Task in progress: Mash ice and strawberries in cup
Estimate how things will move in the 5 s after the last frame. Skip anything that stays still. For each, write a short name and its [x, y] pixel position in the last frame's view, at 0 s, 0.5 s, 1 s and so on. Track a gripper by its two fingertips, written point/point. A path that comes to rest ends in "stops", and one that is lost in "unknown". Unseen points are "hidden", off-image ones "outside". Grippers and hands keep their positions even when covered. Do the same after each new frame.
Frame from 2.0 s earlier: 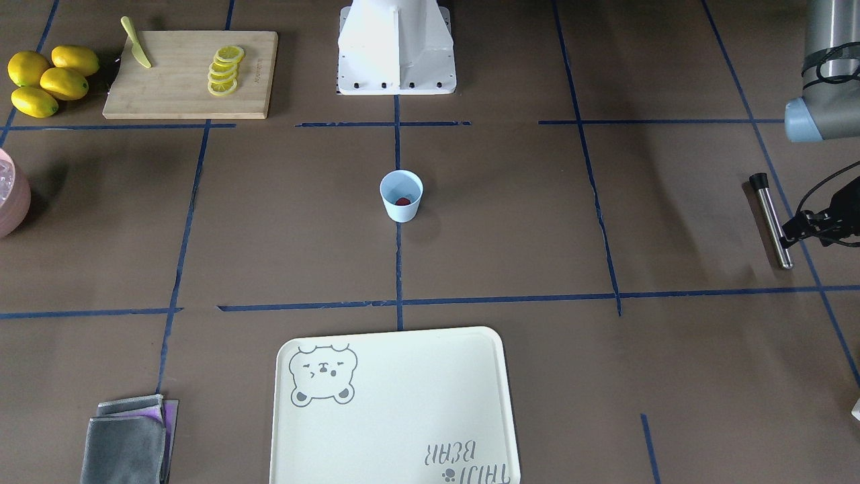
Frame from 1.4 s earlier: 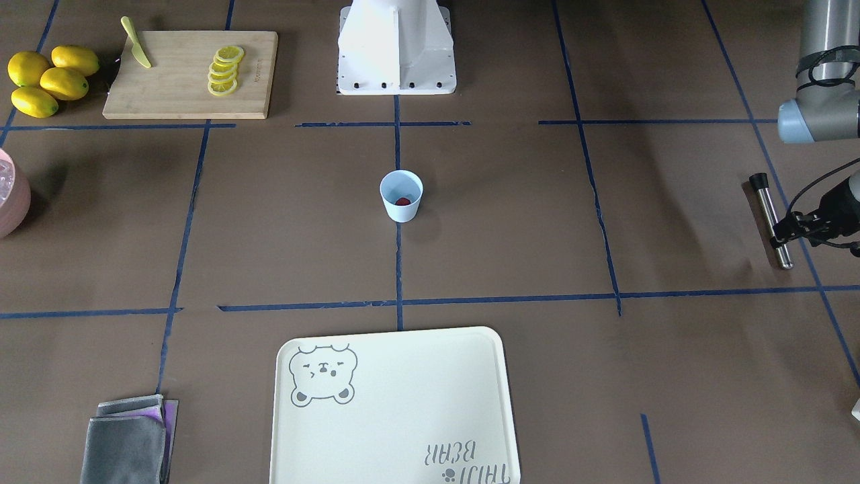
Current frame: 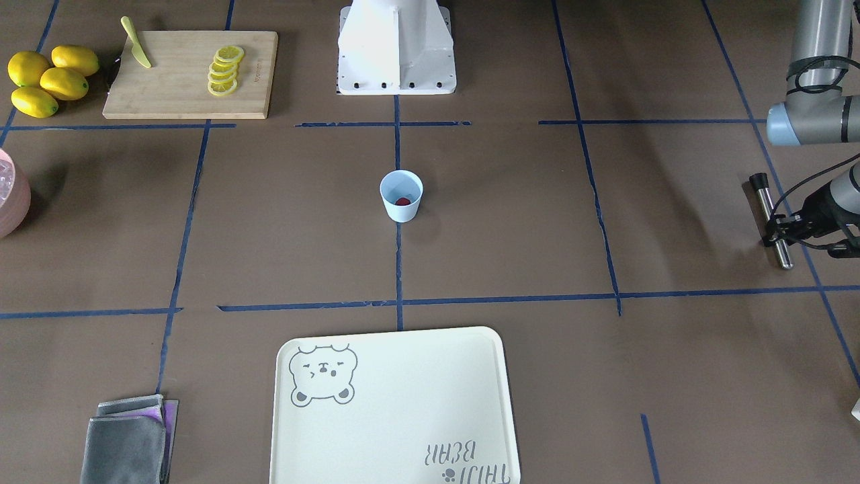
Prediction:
steel muddler with black tip: [771, 221] [737, 212] [702, 204] [601, 181] [476, 152] [373, 131] [365, 143] [376, 150] [386, 157] stops
robot's left gripper: [785, 242]/[763, 243] [777, 243]/[764, 243] [724, 239]/[710, 235] [577, 194]/[564, 181] [435, 156]/[424, 140] [357, 137]/[345, 122] [354, 145]/[344, 131] [373, 152]/[364, 138] [380, 160]/[371, 147] stops

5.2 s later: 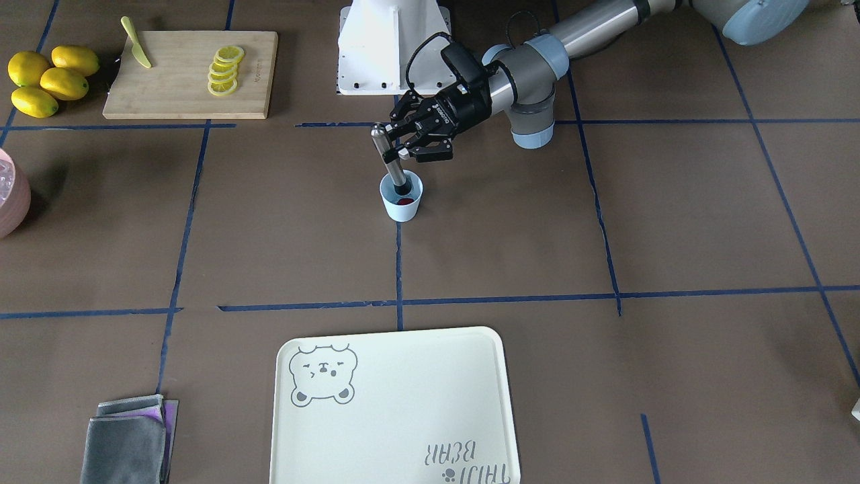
steel muddler with black tip: [391, 160] [395, 159] [399, 158] [488, 186] [606, 223] [734, 213] [760, 212] [777, 211] [780, 217] stops
robot's left gripper: [380, 159]/[372, 147] [359, 139]/[349, 126] [370, 153]/[357, 142] [462, 213]/[448, 205] [605, 251]/[588, 244] [745, 239]/[728, 236] [778, 236]/[763, 235] [790, 234]/[775, 234] [791, 237]/[777, 238] stops

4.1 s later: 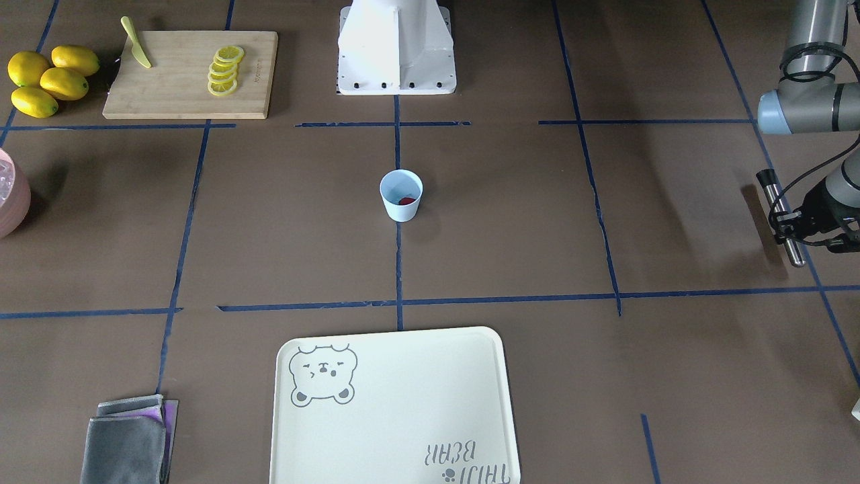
robot's left gripper: [791, 239]/[777, 240] [791, 243]/[776, 243] [790, 243]/[776, 243] [798, 242]/[769, 243] [806, 239]/[760, 239] [838, 226]/[792, 221] outside outside outside outside outside

